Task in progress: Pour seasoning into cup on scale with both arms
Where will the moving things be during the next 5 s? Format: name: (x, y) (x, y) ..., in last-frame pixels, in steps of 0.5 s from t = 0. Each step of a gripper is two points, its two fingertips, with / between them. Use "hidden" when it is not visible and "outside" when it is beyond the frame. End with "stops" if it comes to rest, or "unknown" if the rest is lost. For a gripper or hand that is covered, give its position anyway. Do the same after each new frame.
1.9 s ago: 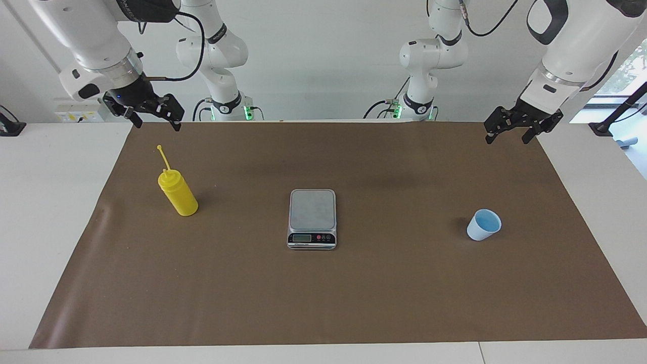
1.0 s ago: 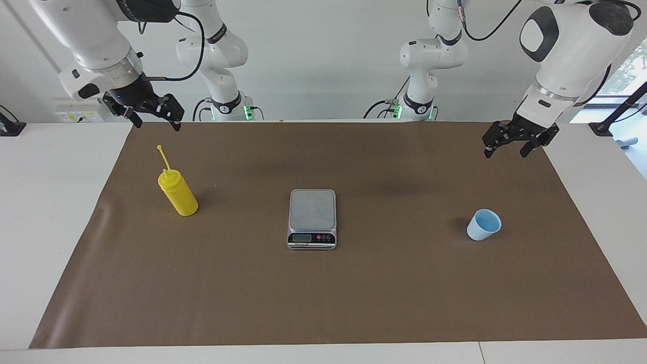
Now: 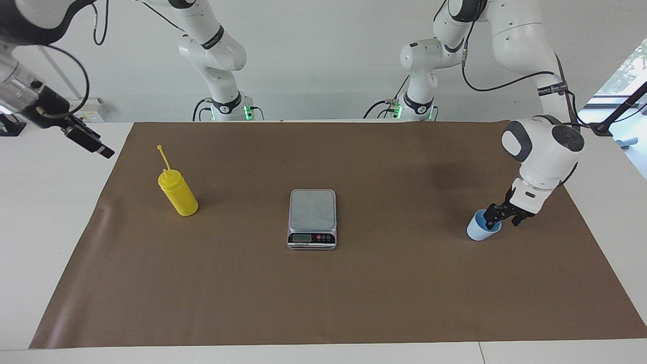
yellow squeeze bottle: (178, 192) (178, 192) (178, 192) (178, 192) (178, 192) (178, 192) (179, 193) (193, 198) (226, 199) (253, 197) (263, 199)
light blue cup: (484, 224) (487, 224) (464, 211) (375, 205) (326, 204) (320, 205) stops
robot's left gripper: (490, 226)/(515, 223) (495, 225)/(497, 225) (472, 212)/(473, 212) (384, 204)/(386, 203) (331, 204)/(333, 203) (323, 205)/(327, 204) (327, 193)/(355, 186) (385, 189)/(413, 183) (445, 177)/(475, 174) (480, 151)/(514, 149) (486, 144)/(520, 143)
robot's right gripper: (97, 138)/(111, 152) (84, 172)/(83, 193) (110, 184)/(103, 207) (144, 184)/(135, 208) (169, 184)/(162, 208) (179, 184)/(172, 207) (188, 191)/(183, 208) (199, 199)/(195, 215) (231, 198)/(227, 213) (251, 196)/(250, 211) (258, 198)/(259, 212)

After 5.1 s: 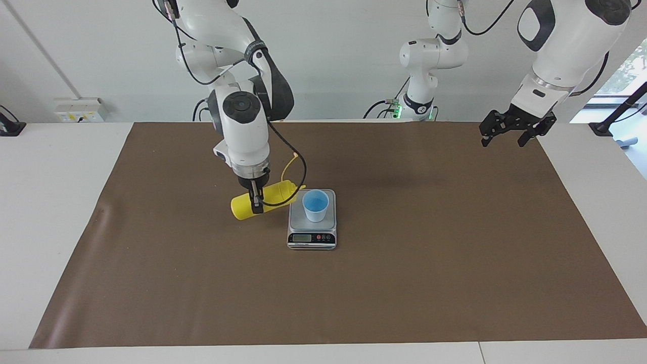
yellow squeeze bottle: (264, 199) (266, 207) (263, 208) (260, 205) (238, 196) (167, 184) (169, 174) (177, 184) (178, 187) (175, 188) (172, 189)
robot's right gripper: (257, 198)/(259, 212) (257, 205)/(260, 220) (253, 204)/(257, 219) (253, 203)/(257, 218) (231, 192)/(228, 208) (175, 184)/(169, 200) (181, 176)/(173, 189) (188, 185)/(181, 197) (189, 188)/(182, 200) (186, 188)/(178, 200) (185, 186)/(174, 203)

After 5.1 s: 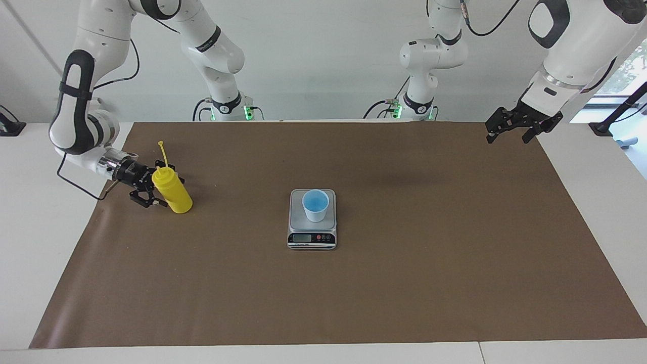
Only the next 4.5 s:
robot's right gripper: (184, 184)/(170, 204) (162, 176)/(147, 197) (117, 162)/(105, 182) (128, 148)/(133, 168) (148, 132)/(168, 149) (156, 127)/(183, 140) (141, 131)/(173, 139) (140, 131)/(173, 139) (140, 128)/(175, 133) (127, 130)/(163, 132)

